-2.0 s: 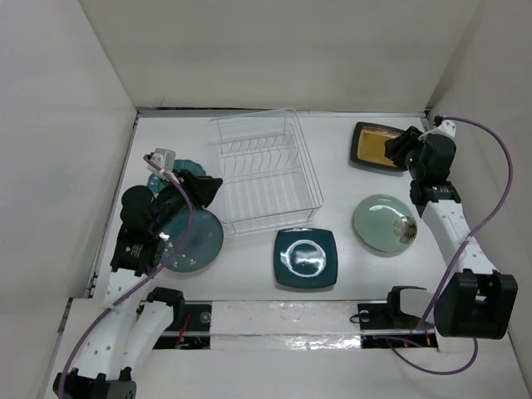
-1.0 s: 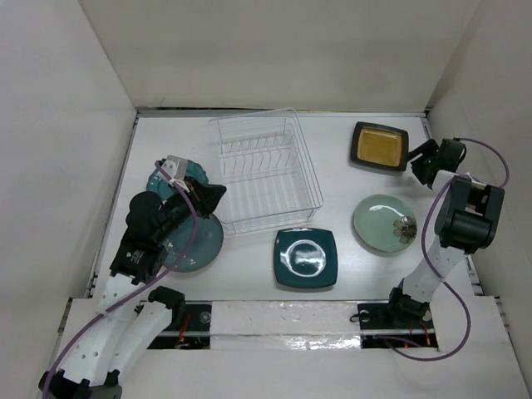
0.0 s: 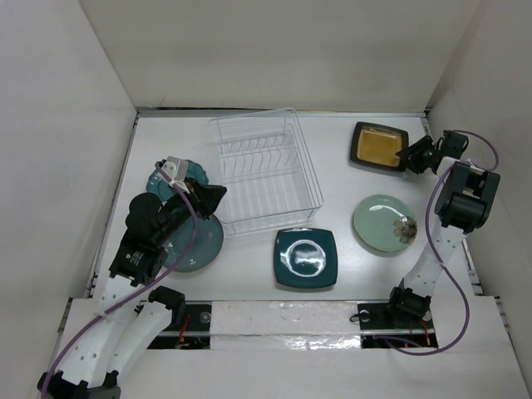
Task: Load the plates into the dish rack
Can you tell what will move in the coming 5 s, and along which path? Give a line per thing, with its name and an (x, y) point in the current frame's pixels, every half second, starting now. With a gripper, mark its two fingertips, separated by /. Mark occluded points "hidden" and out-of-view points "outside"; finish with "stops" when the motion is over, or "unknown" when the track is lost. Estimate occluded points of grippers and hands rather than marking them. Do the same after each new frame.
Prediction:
square amber plate with black rim: (379, 146) (374, 148) (371, 147) (370, 144) (376, 133) (356, 108) (317, 121) (303, 123) (297, 113) (295, 115) (293, 122)
robot's right gripper: (397, 154)/(401, 162) (379, 162)/(387, 173) (381, 159)/(389, 170) (380, 166)/(380, 167) (393, 152)/(393, 152) (379, 103)/(380, 103) (336, 95)/(337, 95) (320, 100)/(320, 100) (315, 86)/(316, 86) (306, 94)/(307, 93) (305, 105)/(305, 104)

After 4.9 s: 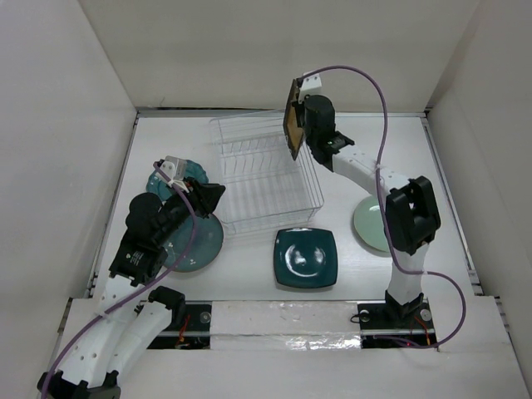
square amber plate with black rim: (294, 120) (290, 133) stops
square dark teal plate: (305, 259) (305, 259) (305, 259) (305, 259) (305, 259) (302, 258) (298, 256) (303, 258) (290, 259) (275, 199) (274, 133)
robot's left gripper: (219, 184)/(223, 185) (219, 184)/(224, 185) (219, 184)/(223, 185) (218, 183)/(222, 185) (214, 183)/(216, 183) (212, 183)/(216, 184) (211, 183)/(215, 184) (211, 183)/(215, 184) (211, 182)/(215, 183) stops
robot's right gripper: (306, 103)/(306, 103) (300, 118)/(300, 118) (293, 128)/(307, 126) (319, 136)/(319, 136) (326, 245)/(343, 248) (321, 260)/(331, 264) (323, 262)/(324, 263) (328, 259)/(328, 259) (316, 257)/(316, 257) (297, 207)/(297, 207) (300, 128)/(300, 128)

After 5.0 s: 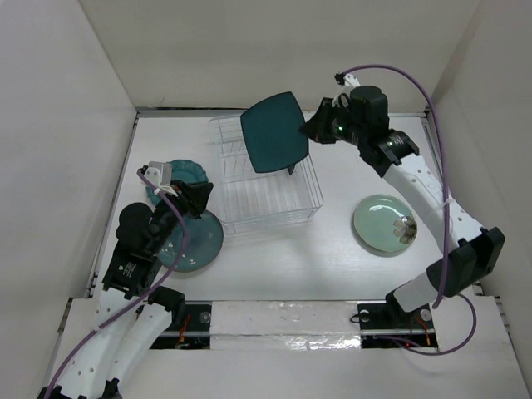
square dark teal plate: (274, 133) (291, 127) (293, 131) (290, 135) (287, 139) stops
light green flower plate: (385, 224) (385, 224) (385, 224) (385, 224) (385, 224) (385, 224) (385, 224) (385, 224) (385, 224) (374, 212) (379, 203)
robot's right gripper: (300, 128)/(300, 128) (316, 117)/(316, 117) (304, 118)/(304, 118) (300, 118)/(300, 118) (294, 124)/(294, 124) (286, 124)/(297, 121) (313, 121)/(313, 121) (415, 206)/(415, 206) (404, 226)/(413, 244) (392, 220)/(395, 229) (394, 220)/(394, 220)

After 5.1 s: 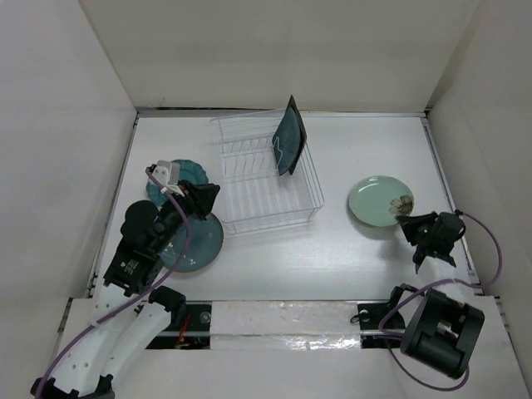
light green flower plate: (381, 201) (364, 143) (287, 103) (275, 110) (280, 121) (276, 134) (276, 141) stops
robot's left gripper: (214, 184)/(219, 185) (217, 183)/(221, 184) (214, 182)/(217, 183) (212, 183)/(215, 183) (210, 182)/(212, 182) (209, 183)/(211, 183) (208, 182)/(211, 183) (207, 182)/(210, 182) (205, 182)/(209, 182) (199, 182)/(202, 182) (200, 183)/(203, 183)
robot's right gripper: (398, 216)/(398, 216) (403, 154)/(403, 154) (311, 97)/(311, 97) (296, 103)/(296, 103) (299, 109)/(299, 109) (285, 125)/(285, 125) (282, 133)/(285, 132) (267, 122)/(285, 120) (232, 214)/(232, 214) (210, 265)/(225, 268) (204, 249)/(212, 257)

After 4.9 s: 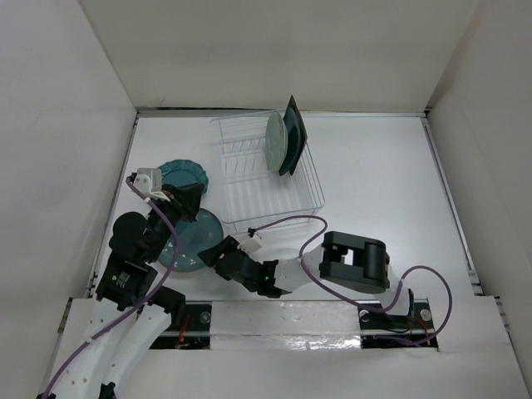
round dark blue speckled plate: (189, 239) (189, 239) (195, 247) (213, 260) (225, 251) (239, 182) (257, 112) (261, 123) (263, 131) (263, 137) (263, 142)
robot's left gripper: (199, 182)/(202, 183) (201, 183)/(205, 183) (200, 182)/(203, 183) (198, 181)/(201, 181) (196, 167)/(201, 167) (166, 171)/(174, 173) (195, 179)/(203, 180) (196, 178)/(203, 178) stops
robot's right gripper: (201, 251)/(211, 259) (206, 252)/(207, 253) (214, 259)/(214, 259) (231, 277)/(232, 277) (248, 264)/(249, 264) (269, 183)/(270, 183) (278, 117)/(279, 117) (276, 123)/(277, 123) (281, 126)/(282, 126) (276, 140)/(277, 140) (262, 149)/(275, 148)

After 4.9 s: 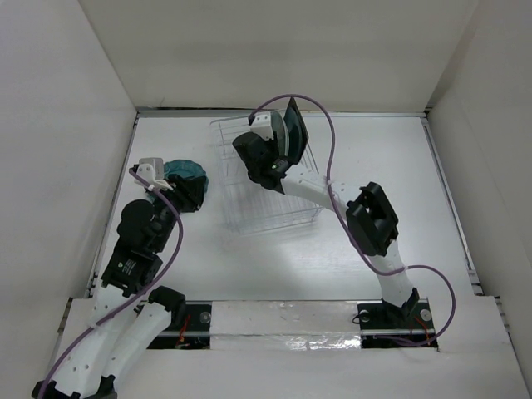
teal scalloped plate: (177, 185) (177, 185) (177, 185) (177, 185) (177, 185) (177, 185) (177, 185) (178, 189) (175, 194) (161, 172) (180, 161)
robot's left gripper: (194, 175)/(203, 175) (200, 175)/(203, 174) (171, 181)/(178, 172) (162, 221)/(168, 205) (168, 215)/(171, 203) (167, 209)/(168, 200) (168, 207)/(168, 204) (161, 202)/(162, 200) (155, 206)/(156, 203) (139, 182)/(141, 179) (150, 167)/(152, 165)
robot's right gripper: (264, 148)/(274, 147) (268, 139)/(281, 137) (291, 183)/(293, 182) (301, 184)/(312, 180) (307, 181)/(317, 178) (312, 177)/(323, 175) (312, 178)/(322, 175) (312, 178)/(321, 176) (287, 185)/(302, 178) (266, 180)/(285, 169) (225, 160)/(244, 149)

